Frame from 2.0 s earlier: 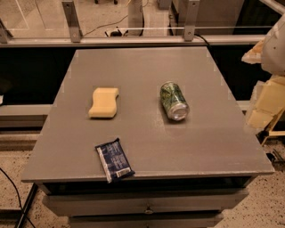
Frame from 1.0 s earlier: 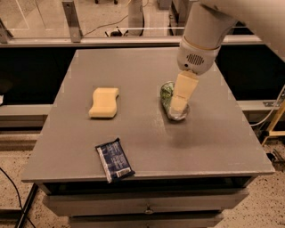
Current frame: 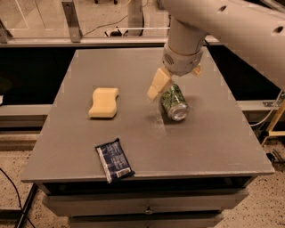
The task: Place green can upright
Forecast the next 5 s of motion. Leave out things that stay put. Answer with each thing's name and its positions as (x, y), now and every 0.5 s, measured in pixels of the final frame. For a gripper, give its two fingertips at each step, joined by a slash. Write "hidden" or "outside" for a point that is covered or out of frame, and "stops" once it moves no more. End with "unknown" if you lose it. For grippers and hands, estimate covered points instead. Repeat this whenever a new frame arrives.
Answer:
green soda can: (174, 101) (174, 101) (174, 101) (173, 102) (173, 102) (174, 101) (180, 94) (180, 91) (188, 78) (198, 61) (203, 51)
robot gripper: (150, 100)/(195, 77) (146, 102)/(191, 84) (142, 104)/(186, 91) (147, 104)/(183, 92) (155, 104)/(176, 92) (156, 103)/(178, 91) (157, 94)/(178, 82) (156, 91)/(177, 80) (162, 78)/(180, 67) (170, 59)/(185, 49) (177, 45)/(189, 34)

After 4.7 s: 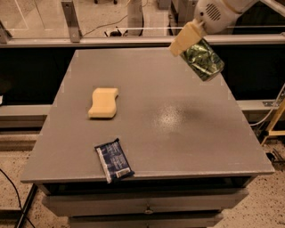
green soda can: (200, 57) (204, 49) (207, 45) (208, 50) (205, 55) (204, 69) (203, 79) (201, 89) (199, 95) (197, 101) (197, 103)
robot gripper: (172, 54)/(187, 44) (179, 40)/(190, 30) (185, 35)/(191, 21) (187, 38)/(196, 23) (186, 44)/(194, 29) (188, 58)/(196, 42) (189, 69)/(197, 53) (189, 82)/(198, 62) (189, 93)/(202, 63) (190, 104)/(205, 64) (195, 97)/(212, 52)

